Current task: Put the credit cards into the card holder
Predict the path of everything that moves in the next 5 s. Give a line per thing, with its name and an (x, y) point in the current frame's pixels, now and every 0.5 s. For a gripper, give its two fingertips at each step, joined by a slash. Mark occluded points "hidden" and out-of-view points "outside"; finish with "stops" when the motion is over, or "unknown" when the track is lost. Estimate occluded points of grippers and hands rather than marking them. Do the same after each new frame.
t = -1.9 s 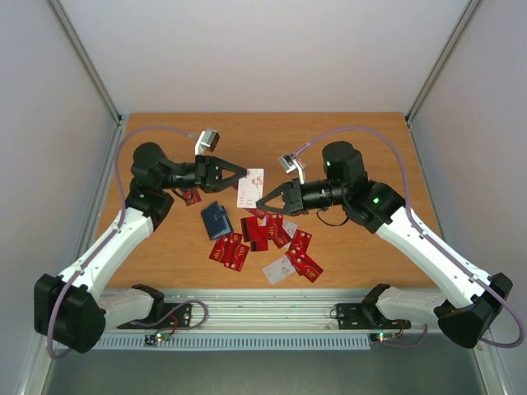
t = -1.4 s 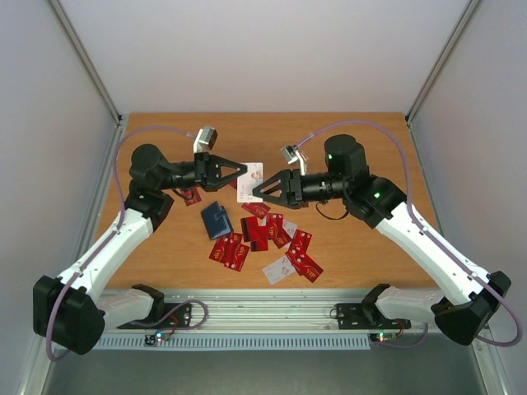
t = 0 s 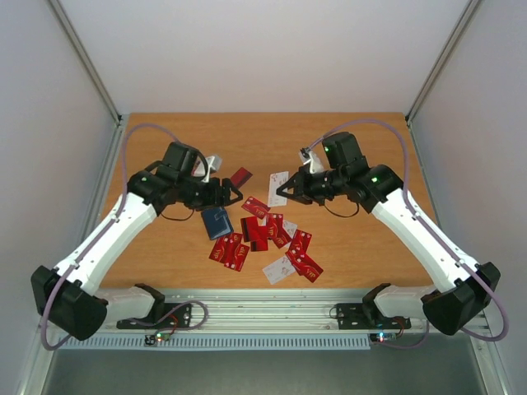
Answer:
white patterned credit card: (278, 188) (271, 165) (269, 159) (252, 176) (206, 214) (191, 232) (204, 228) (218, 219) (209, 218) (192, 220) (190, 223)
dark blue card holder: (217, 221) (217, 221) (217, 221) (217, 221) (217, 221) (216, 221) (221, 221) (234, 219) (233, 216) (227, 213) (227, 213)
robot's left gripper: (222, 200)/(241, 196) (256, 171)/(261, 165) (265, 155)/(265, 154) (241, 166)/(241, 166) (183, 221)/(183, 221) (188, 225)/(188, 225) (200, 223)/(200, 223) (219, 216)/(219, 216) (204, 214)/(204, 214) (187, 214)/(187, 214) (185, 222)/(185, 221)
robot's right gripper: (278, 192)/(278, 192) (274, 167)/(274, 167) (270, 162)/(270, 162) (268, 166)/(279, 176) (233, 213)/(250, 219) (216, 206)/(234, 213) (208, 209)/(225, 215) (213, 205)/(229, 212) (208, 199)/(225, 207) (191, 200)/(207, 208) (196, 198)/(213, 203)

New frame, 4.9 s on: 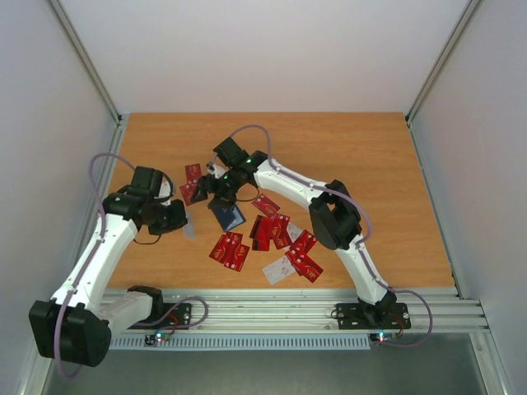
white patterned credit card: (189, 224) (200, 220) (209, 212) (216, 208) (214, 208) (201, 210) (191, 207) (214, 209) (204, 214) (196, 217) (192, 220)
dark blue card holder: (227, 213) (227, 212) (229, 213) (233, 215) (231, 216) (222, 215) (214, 214) (217, 213) (217, 213) (213, 212) (205, 210)
robot's left gripper: (184, 221)/(185, 221) (197, 216)/(197, 215) (207, 208)/(207, 208) (213, 205)/(213, 205) (211, 207)/(211, 207) (202, 220)/(202, 219) (187, 201)/(188, 201) (213, 205)/(214, 205) (203, 207)/(203, 207) (192, 213)/(192, 213) (189, 219)/(189, 219)
robot's right gripper: (192, 200)/(209, 206) (240, 191)/(257, 195) (224, 199)/(239, 206) (218, 203)/(233, 211) (204, 202)/(218, 211) (195, 205)/(209, 213) (188, 204)/(203, 211) (190, 199)/(206, 206) (196, 197)/(213, 205) (212, 191)/(228, 199) (211, 194)/(227, 203)

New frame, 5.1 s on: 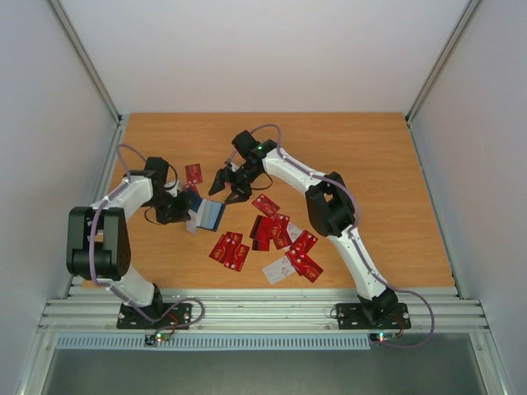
white patterned credit card: (192, 221) (194, 218) (196, 216) (204, 220) (217, 224) (201, 218) (199, 230) (204, 220) (214, 215) (221, 214) (222, 207)
dark blue card holder: (204, 210) (204, 207) (205, 204) (213, 209) (227, 217) (226, 217) (227, 218) (227, 217) (229, 215) (231, 213) (228, 211)
robot's left gripper: (188, 218)/(189, 218) (190, 214)/(190, 214) (192, 214)/(192, 213) (201, 220)/(202, 220) (214, 222)/(214, 221) (199, 215)/(199, 215) (196, 228)/(196, 227) (198, 222)/(198, 222) (212, 213)/(212, 213) (217, 211)/(217, 211) (219, 204)/(219, 204)
robot's right gripper: (210, 195)/(225, 203) (203, 194)/(219, 203) (202, 194)/(218, 203) (204, 199)/(220, 207) (211, 207)/(227, 214) (211, 208)/(227, 214) (207, 207)/(223, 214) (203, 208)/(219, 216) (210, 203)/(225, 212) (213, 194)/(228, 203) (235, 207)/(252, 216)

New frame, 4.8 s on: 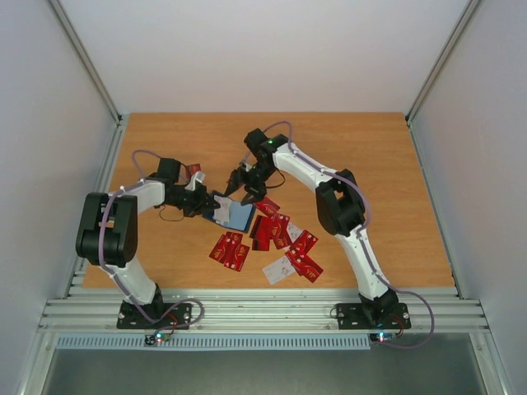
white patterned credit card: (222, 209) (221, 204) (219, 202) (217, 201) (218, 200) (220, 197) (222, 199) (223, 203) (224, 206) (228, 205) (230, 205)
robot's left gripper: (219, 206)/(219, 206) (219, 200)/(219, 200) (219, 202)/(219, 202) (214, 201)/(214, 201) (217, 195)/(217, 195) (219, 194)/(219, 194) (220, 197)/(220, 197) (220, 202)/(220, 202) (222, 203)/(223, 203) (226, 203)/(227, 202) (228, 202)/(228, 202)
robot's right gripper: (225, 196)/(241, 205) (234, 220)/(247, 228) (234, 220)/(245, 226) (237, 211)/(248, 216) (237, 210)/(249, 214) (237, 210)/(249, 214) (237, 210)/(249, 214) (237, 210)/(249, 214) (237, 210)/(249, 214) (241, 208)/(253, 212) (251, 204)/(257, 206)

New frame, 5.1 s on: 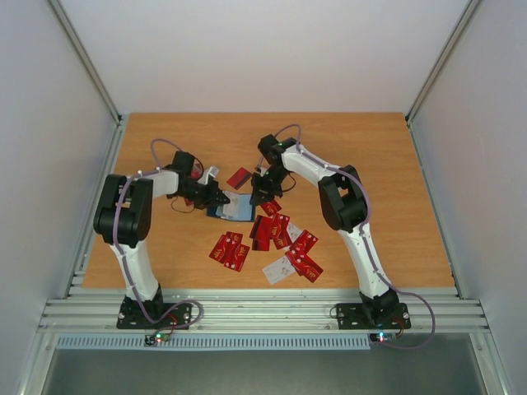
white patterned credit card: (231, 204) (232, 204) (234, 205) (236, 206) (239, 207) (237, 210) (225, 213) (221, 215) (219, 216) (225, 214) (228, 214)
dark blue card holder: (231, 206) (232, 205) (233, 206) (233, 207) (234, 208) (230, 209) (218, 212) (214, 214) (212, 215) (217, 214) (219, 214)
robot's left gripper: (229, 202)/(229, 202) (231, 201)/(231, 201) (233, 201)/(233, 201) (234, 204)/(234, 204) (237, 206)/(240, 204) (232, 209)/(240, 205) (220, 212)/(238, 207) (213, 214)/(236, 210) (211, 215)/(235, 213) (219, 215)/(235, 213) (221, 214)/(241, 211)
robot's right gripper: (251, 203)/(255, 204) (251, 204)/(253, 205) (252, 205)/(253, 205) (252, 205)/(253, 205) (252, 205)/(254, 205) (252, 204)/(256, 206) (256, 205)/(261, 206) (252, 207)/(257, 209) (246, 208)/(250, 210) (244, 212)/(249, 214) (245, 213)/(249, 214)

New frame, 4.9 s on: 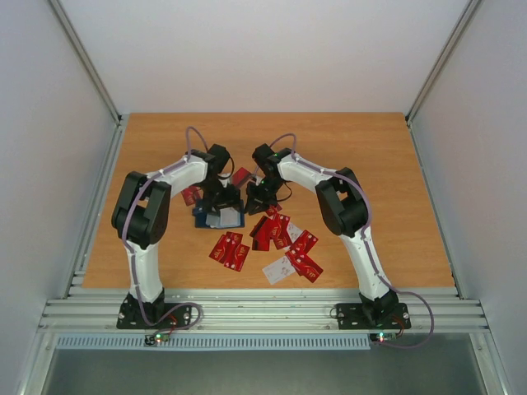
robot's left gripper: (221, 215)/(241, 211) (221, 204)/(237, 201) (221, 206)/(227, 206) (220, 210)/(221, 210) (221, 215)/(221, 215) (223, 219)/(223, 219) (224, 220)/(224, 220) (227, 220)/(227, 220) (218, 200)/(218, 200) (200, 209)/(201, 209) (197, 208)/(200, 207)
robot's right gripper: (245, 213)/(249, 214) (246, 209)/(253, 212) (239, 203)/(247, 208) (235, 200)/(243, 205) (235, 205)/(243, 210) (235, 206)/(244, 210) (235, 207)/(243, 212) (232, 211)/(240, 215) (228, 204)/(236, 209) (217, 209)/(226, 213) (214, 209)/(223, 213)

